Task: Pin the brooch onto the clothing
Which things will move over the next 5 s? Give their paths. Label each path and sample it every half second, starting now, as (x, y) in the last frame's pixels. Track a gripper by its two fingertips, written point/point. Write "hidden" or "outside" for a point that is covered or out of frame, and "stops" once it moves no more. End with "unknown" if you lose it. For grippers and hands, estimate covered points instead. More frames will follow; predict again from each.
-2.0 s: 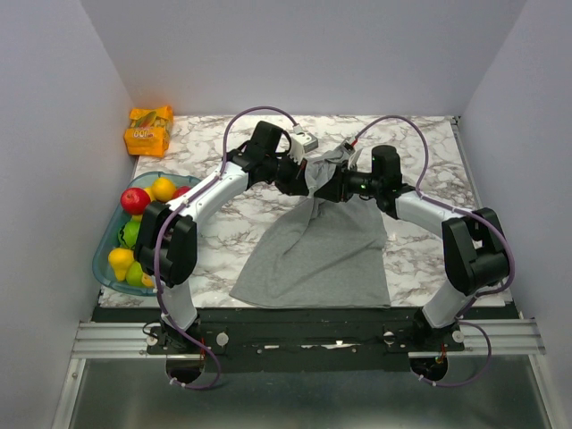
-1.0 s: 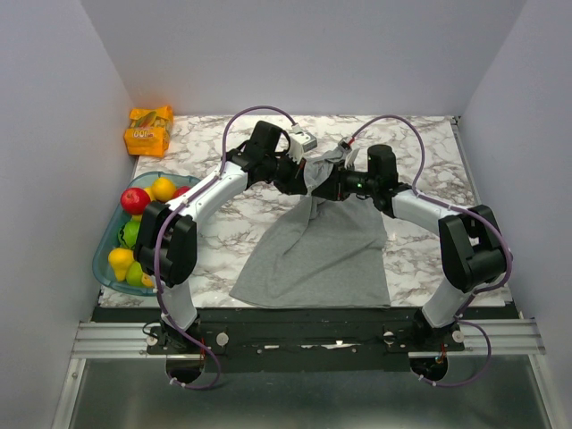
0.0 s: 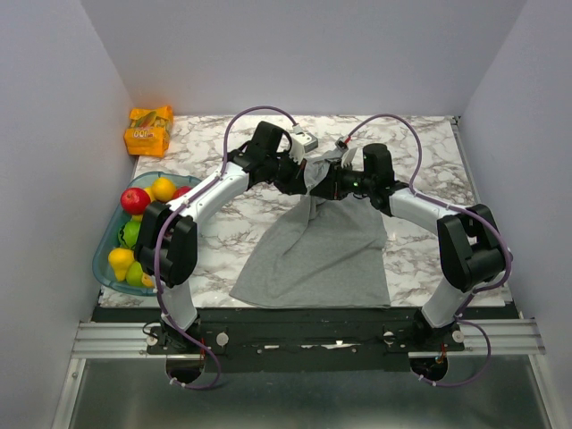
round brooch: (309, 189) (310, 189) hidden hidden (319, 198) (322, 204) stops
robot's left gripper: (307, 192)/(307, 192) (309, 192)/(309, 192) (309, 192)/(309, 192) (313, 196)/(313, 196) (315, 201)/(315, 201) (319, 207)/(319, 207) stops
robot's right gripper: (309, 192)/(312, 191) (309, 192)/(312, 192) (309, 195)/(313, 194) (319, 203)/(327, 199) (326, 204)/(333, 197) (324, 208)/(329, 201) stops

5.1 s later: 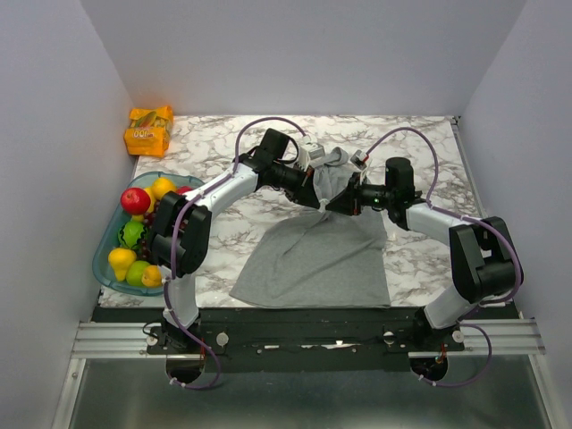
round brooch: (324, 204) (324, 203) (324, 205) (324, 206) (324, 206) (324, 205) (324, 204) (324, 203) (326, 216) (328, 229) (328, 229)
robot's left gripper: (321, 206)/(321, 206) (321, 206)/(321, 206) (321, 208)/(321, 208) (321, 208)/(321, 208) (320, 209)/(320, 209) (321, 208)/(321, 208) (321, 207)/(321, 207) (321, 205)/(321, 205) (318, 205)/(333, 217) (283, 167)/(305, 174) (279, 154)/(296, 156)
robot's right gripper: (325, 206)/(326, 205) (325, 206)/(326, 204) (326, 208)/(327, 206) (325, 208)/(326, 206) (325, 208)/(326, 207) (324, 208)/(325, 207) (324, 206)/(325, 205) (326, 204)/(327, 203) (326, 199)/(332, 193) (334, 179)/(345, 175) (335, 168)/(348, 166)

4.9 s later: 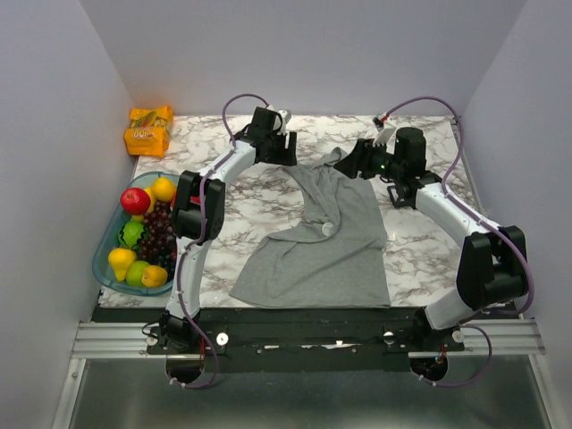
grey tank top: (324, 247) (324, 247) (324, 247) (313, 232) (305, 225) stops
round brooch: (328, 229) (328, 229) (328, 229) (294, 198) (262, 189) (257, 189) (257, 189) (257, 189) (257, 189) (257, 189) (246, 189)
robot's left gripper: (276, 160)/(295, 163) (279, 158)/(295, 160) (290, 170)/(290, 170) (259, 124)/(259, 124) (234, 108)/(254, 108) (221, 124)/(246, 121) (233, 166)/(251, 165) (236, 178)/(251, 176) (249, 178)/(249, 178) (247, 178)/(247, 178) (239, 178)/(239, 178)
robot's right gripper: (335, 166)/(347, 164) (337, 175)/(349, 173) (340, 180)/(352, 178) (341, 185)/(354, 183) (341, 195)/(353, 194) (346, 208)/(359, 208) (344, 217)/(357, 217) (343, 209)/(358, 210) (344, 186)/(359, 188) (346, 197)/(357, 197) (350, 199)/(350, 199)

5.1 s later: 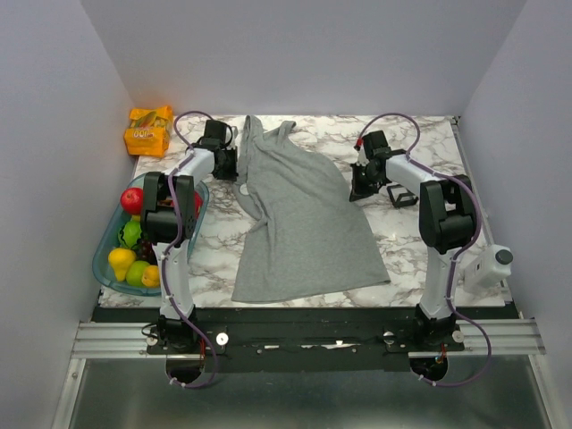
grey tank top: (302, 223) (302, 223) (306, 223) (312, 219) (314, 220) (314, 220) (314, 220) (314, 220) (310, 223) (302, 232) (301, 232)
round brooch: (244, 189) (241, 189) (248, 185) (258, 178) (263, 177) (263, 177) (263, 177) (263, 177) (263, 180) (256, 190) (256, 191)
robot's left gripper: (234, 179)/(234, 179) (223, 176)/(223, 176) (222, 174)/(222, 174) (226, 166)/(226, 166) (223, 163)/(248, 166) (216, 166)/(243, 166) (170, 171)/(202, 168) (170, 170)/(202, 167) stops
robot's right gripper: (351, 200)/(351, 200) (363, 203)/(363, 203) (379, 193)/(379, 193) (384, 192)/(384, 192) (369, 189)/(387, 189) (283, 237)/(300, 229) (234, 288)/(247, 279) (236, 292)/(249, 284) (240, 293)/(240, 293) (225, 309)/(225, 309) (215, 308)/(232, 295)

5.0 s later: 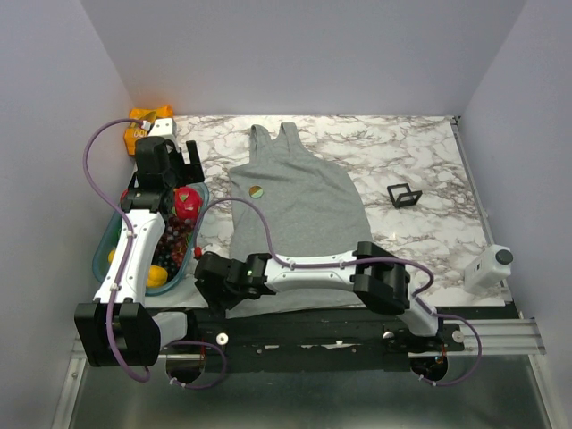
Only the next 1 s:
robot's left gripper: (166, 169)/(198, 165) (167, 165)/(199, 162) (173, 151)/(204, 148)
robot's right gripper: (213, 312)/(229, 299) (293, 226)/(312, 224) (369, 185)/(391, 187)

